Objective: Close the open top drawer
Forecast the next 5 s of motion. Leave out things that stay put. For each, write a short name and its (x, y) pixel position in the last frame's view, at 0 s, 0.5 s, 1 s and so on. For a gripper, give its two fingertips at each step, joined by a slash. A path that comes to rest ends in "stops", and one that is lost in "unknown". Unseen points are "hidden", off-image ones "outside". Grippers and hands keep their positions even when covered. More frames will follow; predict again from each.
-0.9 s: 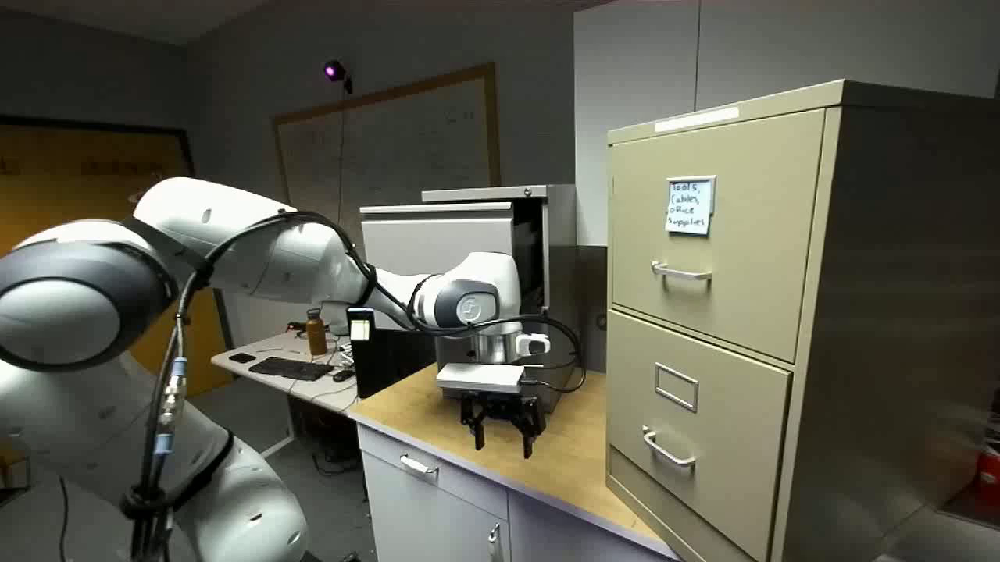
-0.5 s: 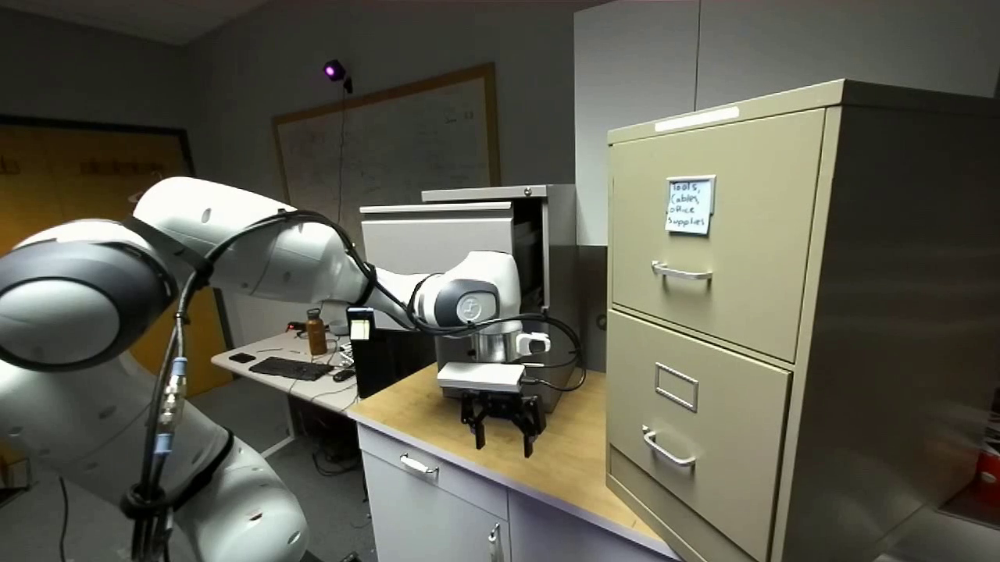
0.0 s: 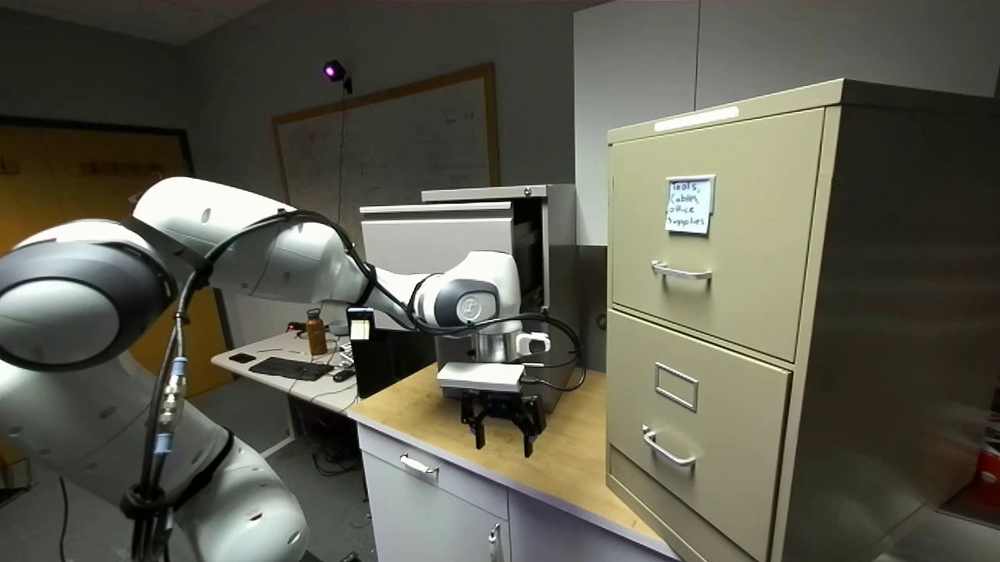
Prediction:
gray metal drawer: (450, 270) (450, 270) (450, 270) (450, 270) (450, 270) (450, 270) (451, 269) (456, 265) (466, 261) (474, 256) (478, 254)
gripper: (527, 457)/(483, 449) (528, 454)/(484, 447) (525, 412)/(482, 411) (503, 349)/(481, 351) (480, 299)/(478, 300) (466, 280)/(463, 280) (452, 266)/(449, 267) (451, 263)/(448, 263) (463, 258)/(461, 259) (472, 259)/(470, 259) (476, 259)/(474, 259)

